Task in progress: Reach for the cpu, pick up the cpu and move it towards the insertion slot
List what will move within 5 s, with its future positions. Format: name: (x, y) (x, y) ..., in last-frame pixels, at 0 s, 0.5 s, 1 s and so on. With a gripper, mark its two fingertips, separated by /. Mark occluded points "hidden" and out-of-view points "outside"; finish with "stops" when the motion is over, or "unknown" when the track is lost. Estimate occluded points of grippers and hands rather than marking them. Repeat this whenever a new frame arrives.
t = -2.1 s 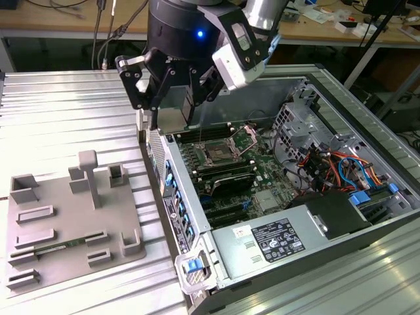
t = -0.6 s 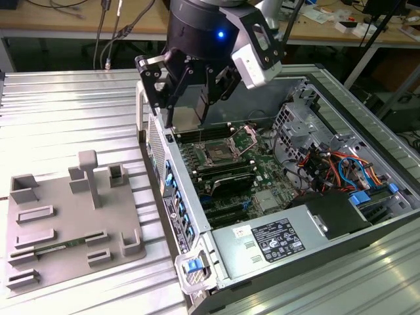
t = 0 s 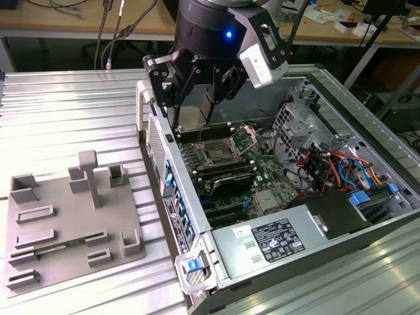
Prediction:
square silver CPU: (191, 117) (197, 116) (202, 115) (207, 114) (211, 113) (214, 112) (215, 111) (216, 111) (217, 110) stops
gripper: (203, 122)/(175, 126) (209, 120)/(182, 124) (213, 119)/(186, 123) (217, 118)/(191, 122) (221, 117)/(196, 121) (225, 116)/(200, 120) (227, 116)/(202, 120) (227, 116)/(202, 120) (227, 116)/(202, 120) (227, 114)/(203, 118) (228, 112)/(204, 115)

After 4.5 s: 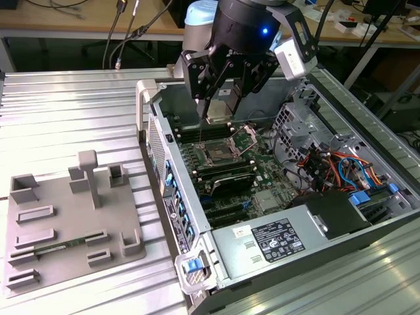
square silver CPU: (219, 110) (219, 108) (219, 107) (220, 105) (222, 103) (225, 102) (229, 100) (232, 99) (236, 98) (239, 96) (240, 95)
gripper: (227, 114)/(203, 118) (228, 112)/(204, 115) (228, 110)/(204, 113) (229, 109)/(204, 112) (229, 108)/(205, 111) (234, 106)/(210, 109) (239, 104)/(216, 107) (242, 102)/(219, 105) (245, 101)/(222, 104) (246, 100)/(224, 102) (247, 98)/(225, 101)

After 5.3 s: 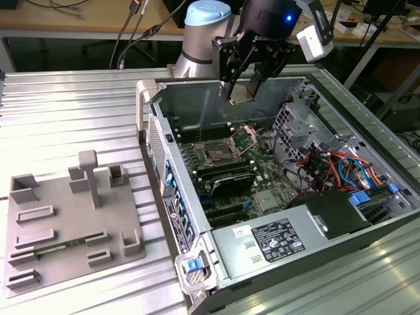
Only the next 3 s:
square silver CPU: (240, 94) (241, 92) (242, 90) (242, 87) (243, 83) stops
gripper: (247, 97)/(226, 100) (248, 96)/(226, 98) (248, 94)/(226, 96) (250, 91)/(229, 93) (250, 87)/(229, 89) stops

